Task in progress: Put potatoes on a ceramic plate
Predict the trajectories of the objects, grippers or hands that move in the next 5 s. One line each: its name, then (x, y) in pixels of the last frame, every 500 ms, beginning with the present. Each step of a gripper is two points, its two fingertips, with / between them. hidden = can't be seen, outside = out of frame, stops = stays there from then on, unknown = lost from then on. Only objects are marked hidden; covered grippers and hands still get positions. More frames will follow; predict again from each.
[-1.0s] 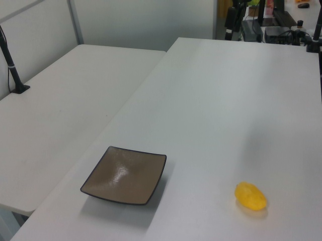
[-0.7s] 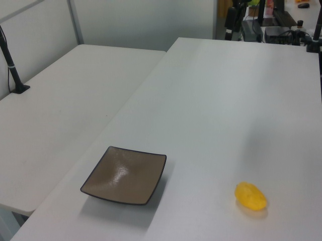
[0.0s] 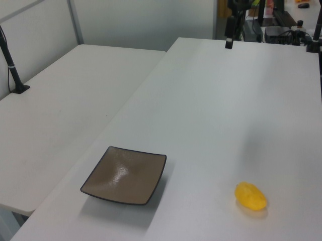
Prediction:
yellow potato: (251, 196) (251, 196) (251, 196) (251, 196) (251, 196) (251, 196) (250, 196) (248, 196) (246, 184) (236, 147) (217, 124)
gripper: (236, 39)/(229, 48) (234, 59)/(227, 69) (246, 82)/(237, 94) (267, 115)/(261, 133) (262, 153)/(255, 173) (255, 178)/(246, 198) (251, 186)/(242, 206) (251, 193)/(245, 208) (250, 192)/(244, 207) (242, 151)/(236, 164) (221, 122)/(214, 132)

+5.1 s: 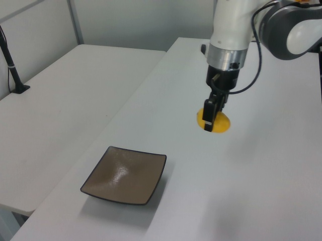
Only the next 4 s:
yellow potato: (213, 120) (176, 127) (149, 143) (137, 155) (135, 164) (131, 172) stops
gripper: (216, 120)/(208, 130) (181, 126)/(173, 134) (149, 141)/(141, 149) (137, 157)/(130, 166) (136, 162)/(130, 172) (137, 156)/(129, 169) (154, 114)/(143, 126) (213, 63)/(199, 75) (255, 36)/(245, 45)

